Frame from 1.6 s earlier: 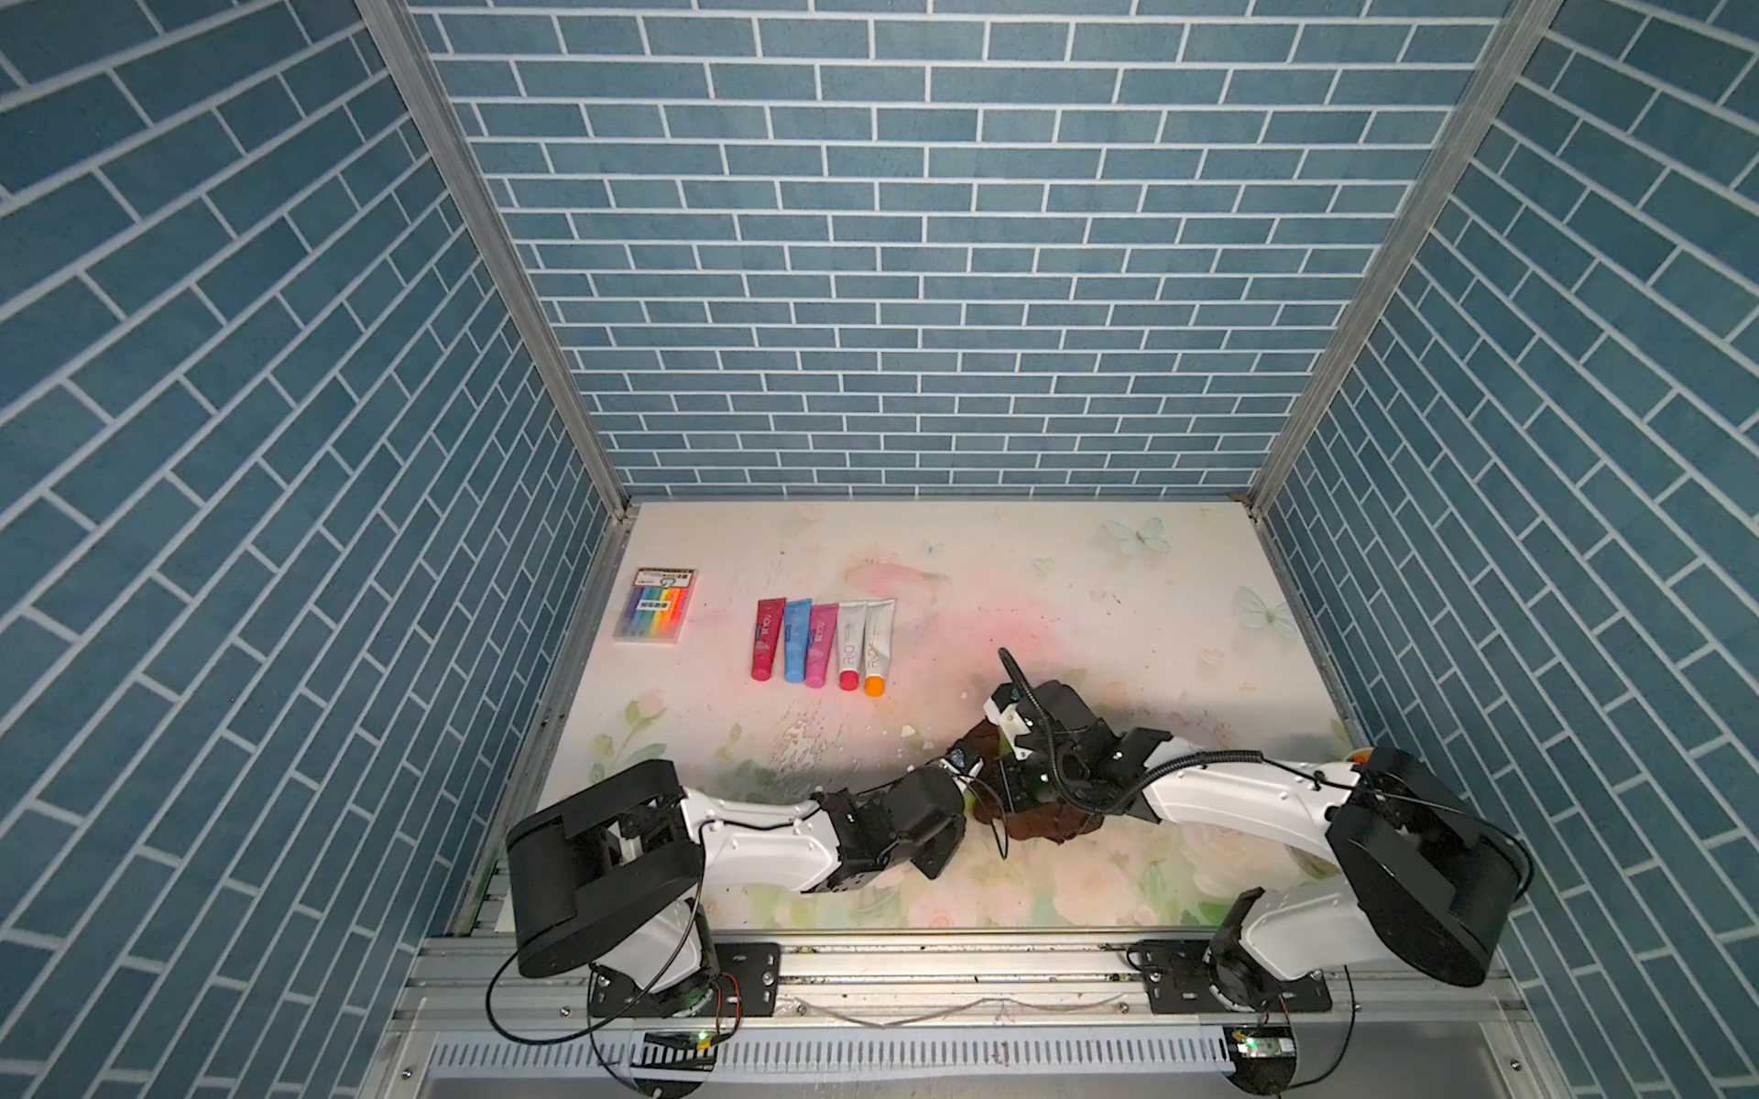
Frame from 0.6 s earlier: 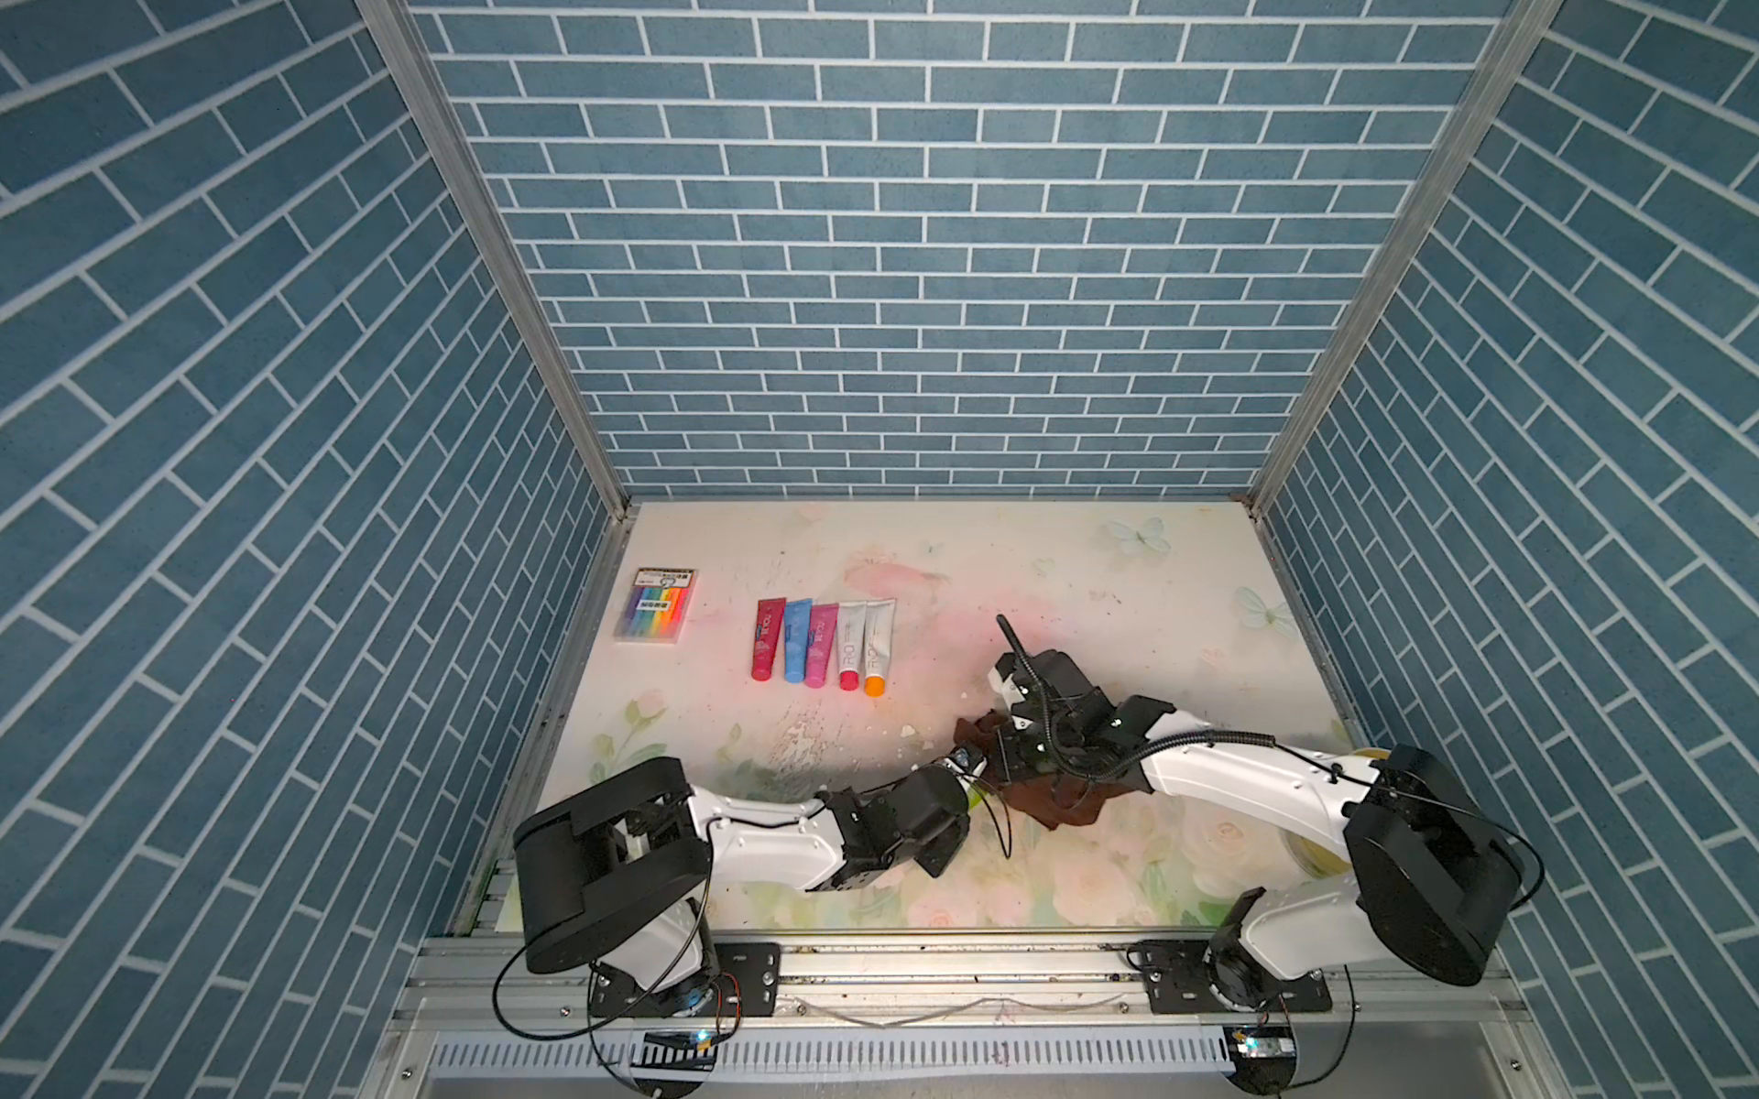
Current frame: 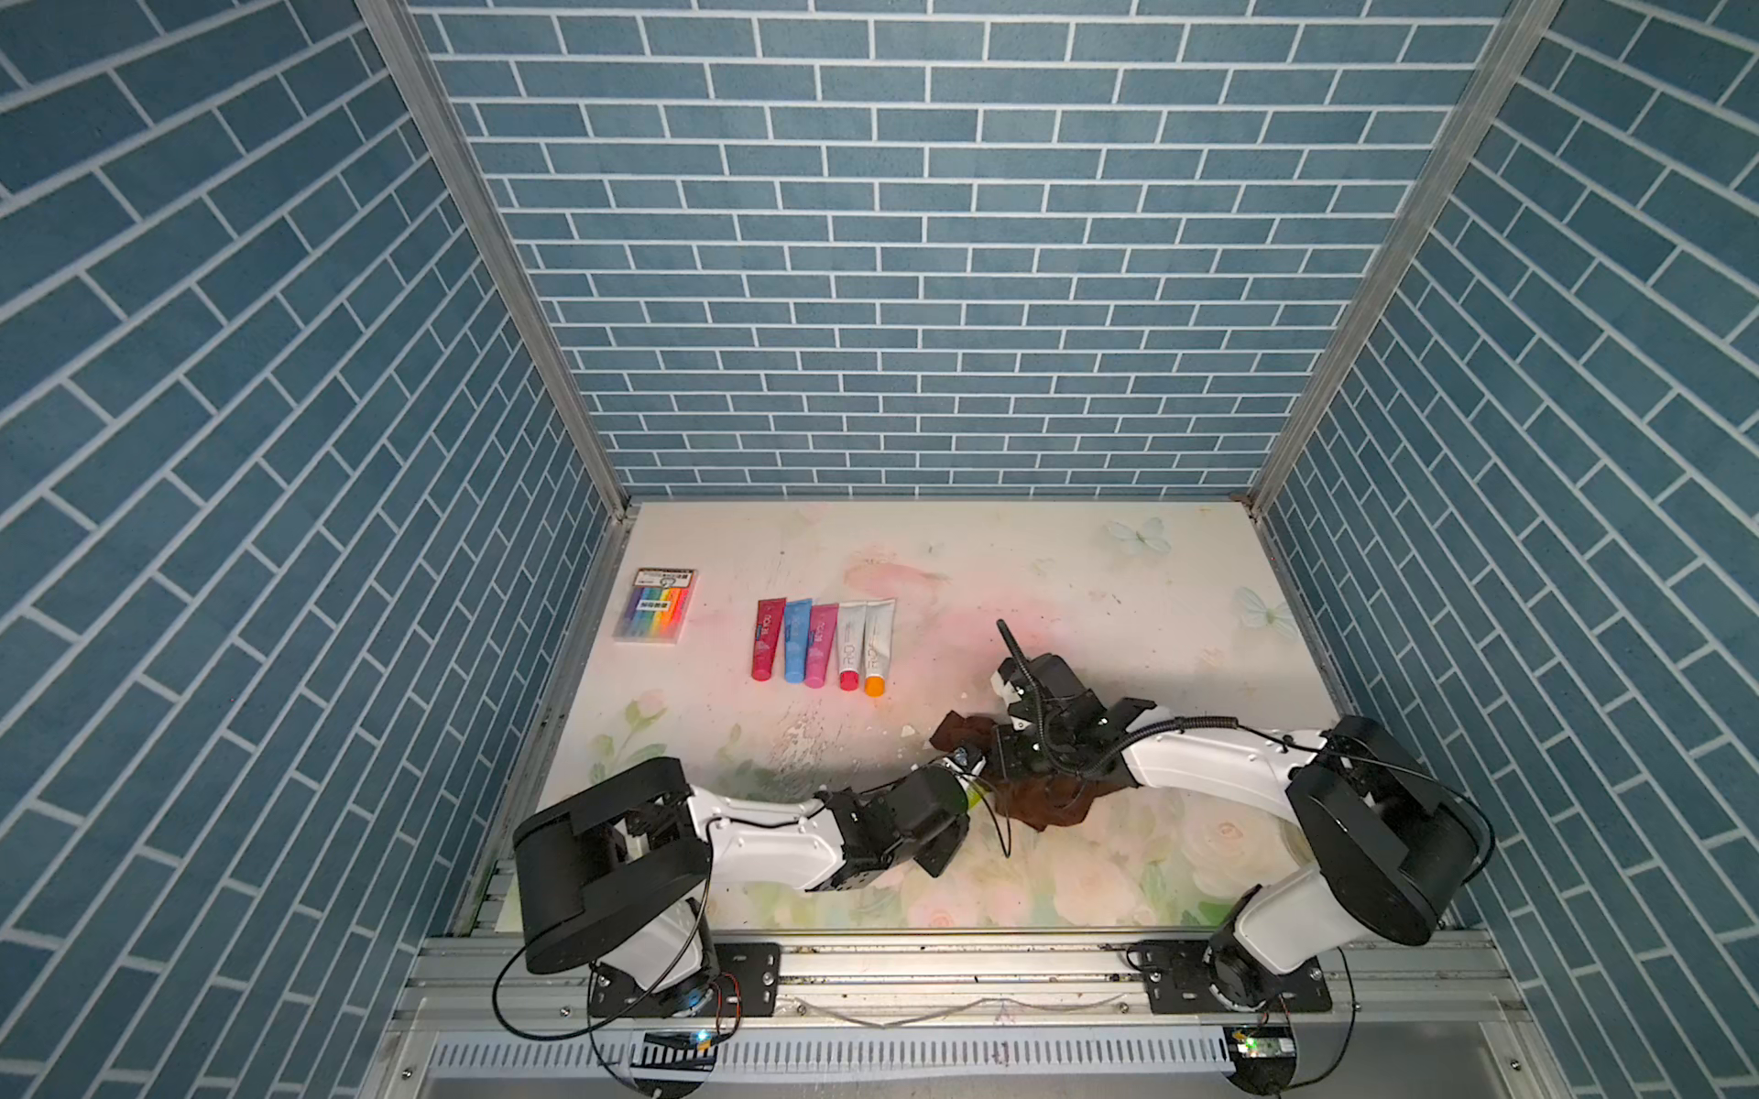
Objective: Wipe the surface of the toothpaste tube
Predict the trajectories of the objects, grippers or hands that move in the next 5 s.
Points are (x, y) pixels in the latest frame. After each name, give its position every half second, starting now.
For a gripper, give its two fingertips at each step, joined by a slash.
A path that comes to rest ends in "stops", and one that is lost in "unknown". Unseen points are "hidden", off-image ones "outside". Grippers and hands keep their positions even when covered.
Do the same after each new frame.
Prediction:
robot's right gripper: (992, 758)/(995, 758) (1011, 758)/(1014, 757) (978, 779)/(982, 778) (1015, 752)/(1018, 752) (978, 771)/(981, 770) (989, 775)/(992, 774) (1019, 753)/(1023, 753) (977, 784)/(980, 783) (997, 766)/(999, 766) (1036, 756)/(1039, 757) (986, 779)/(989, 778)

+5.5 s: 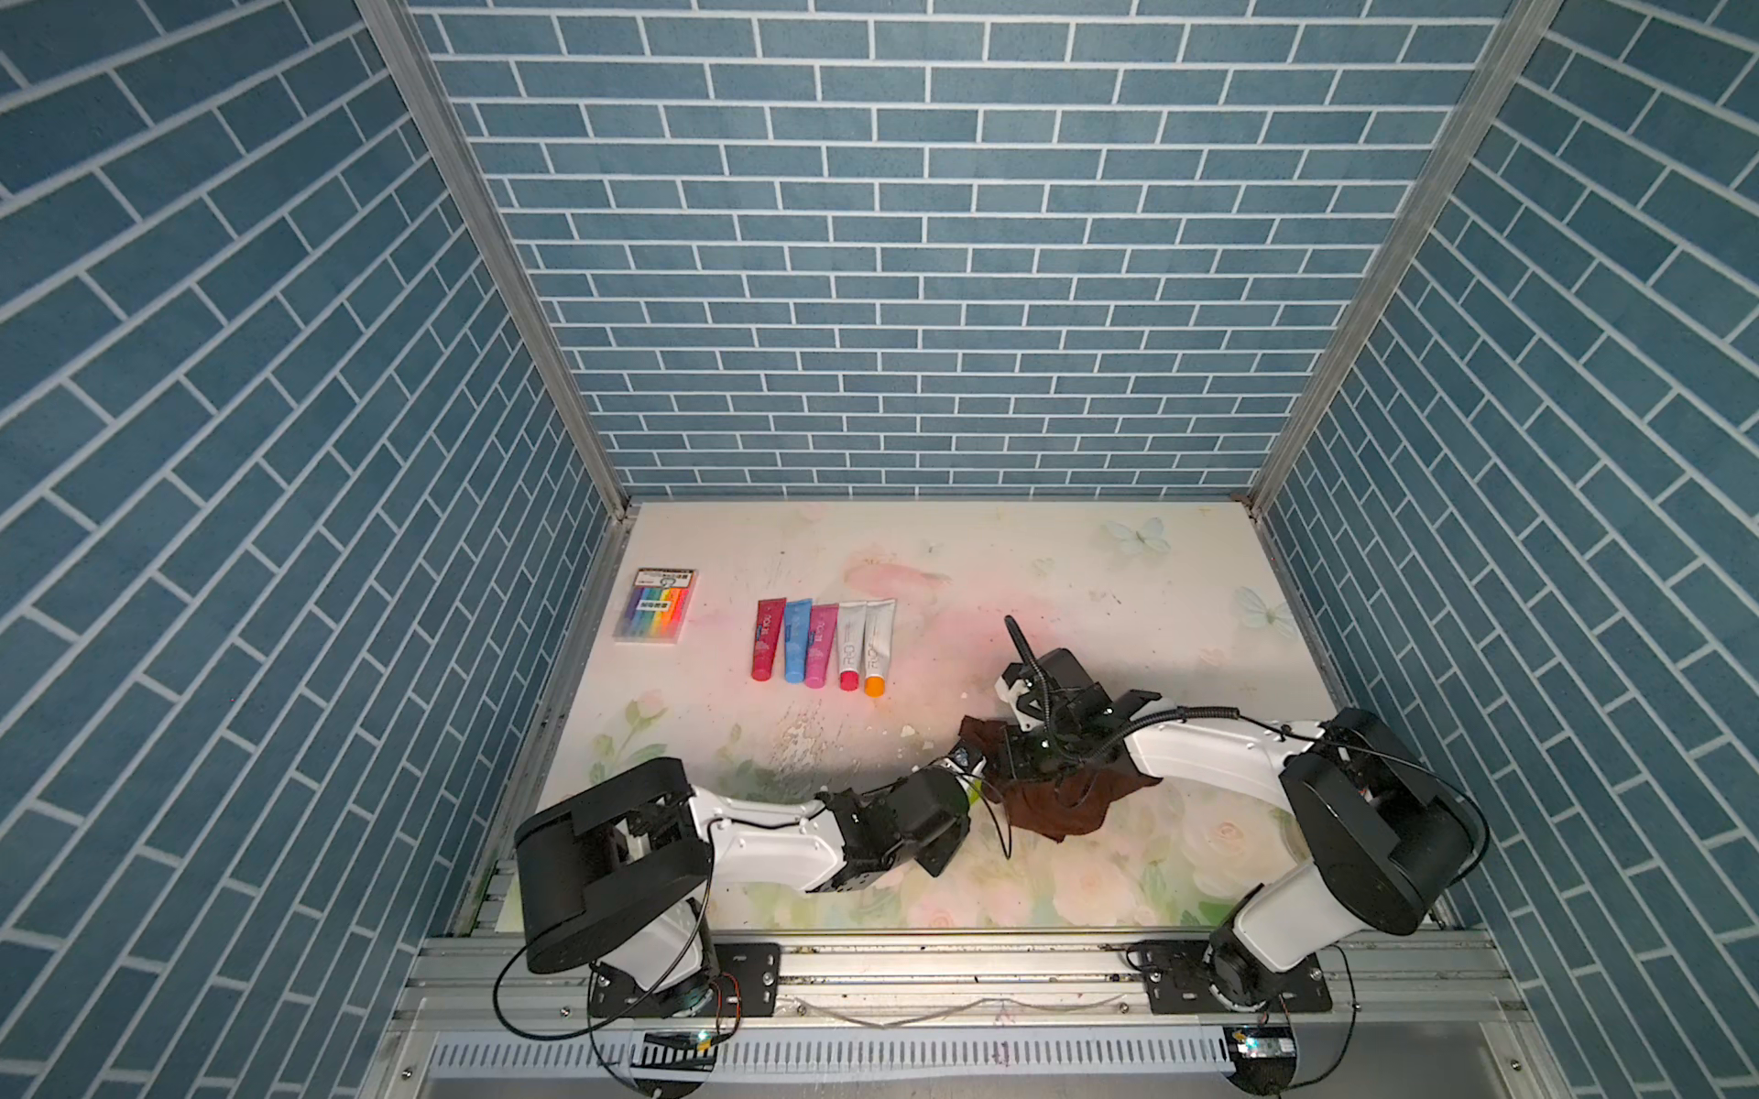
green toothpaste tube: (989, 778) (989, 772) (989, 776) (991, 778) (991, 778) (989, 778) (989, 778) (979, 748) (976, 690) hidden hidden
brown cloth: (1058, 775) (1069, 769) (1052, 776) (1063, 772) (1078, 769) (1070, 779) (1080, 779) (1117, 797) (1135, 824) stops
robot's left gripper: (945, 806)/(961, 821) (945, 807)/(961, 822) (948, 809)/(963, 825) (948, 810)/(964, 825) (948, 812)/(963, 828) (948, 812)/(963, 828) (948, 812)/(964, 827) (938, 789)/(956, 800) (951, 726)/(971, 731) (915, 689)/(935, 689) (900, 688)/(919, 687)
robot's right gripper: (996, 767)/(999, 766) (1030, 748)/(1033, 748) (988, 768)/(991, 767) (1017, 747)/(1021, 747) (1042, 749)/(1045, 749) (989, 785)/(992, 784) (1021, 775)/(1024, 775) (1103, 801)/(1106, 801) (1102, 820)/(1145, 819) (1082, 777)/(1151, 774) (1068, 776)/(1141, 769)

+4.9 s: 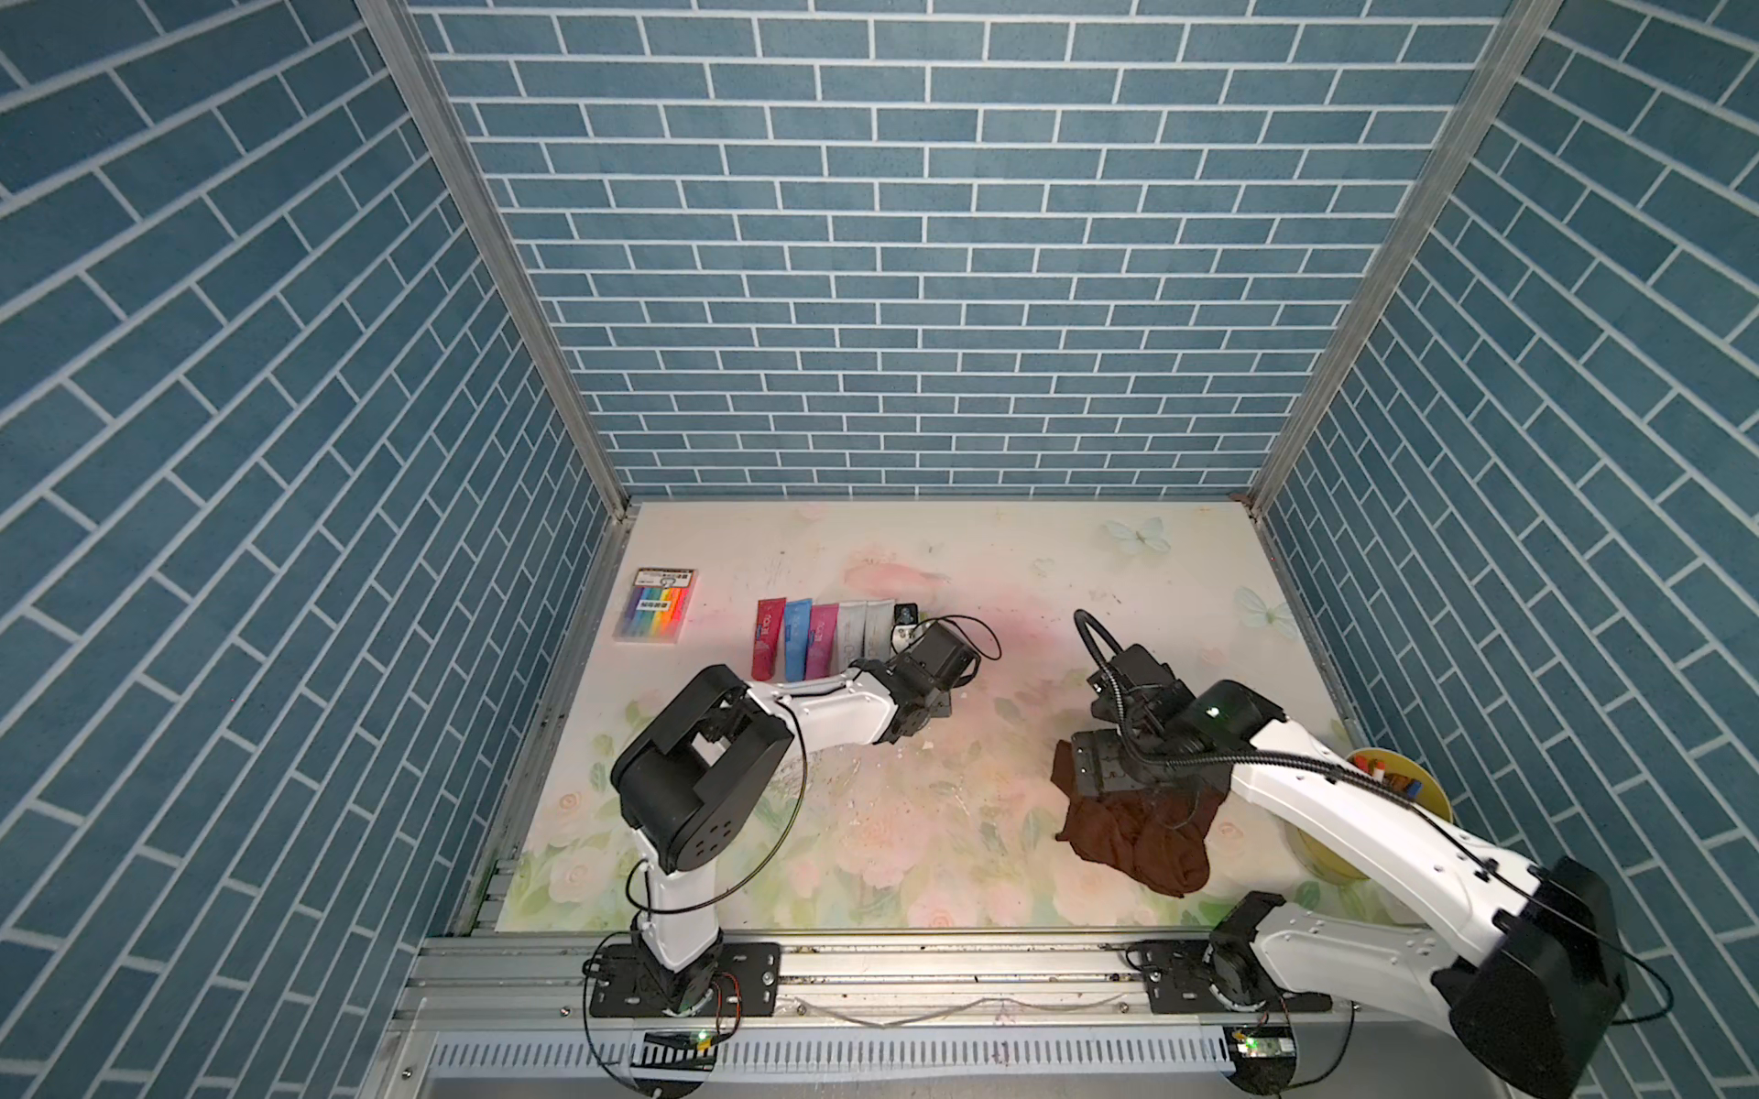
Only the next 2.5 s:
robot's left gripper: (904, 683)/(923, 682) (894, 685)/(913, 683) (880, 668)/(945, 663) (735, 616)/(810, 602) (654, 689)/(728, 671) (654, 670)/(726, 655)
robot's right gripper: (1080, 770)/(1154, 765) (1060, 779)/(1131, 773) (1073, 732)/(1146, 729) (1145, 628)/(1226, 635) (1185, 667)/(1259, 679) (1197, 659)/(1268, 677)

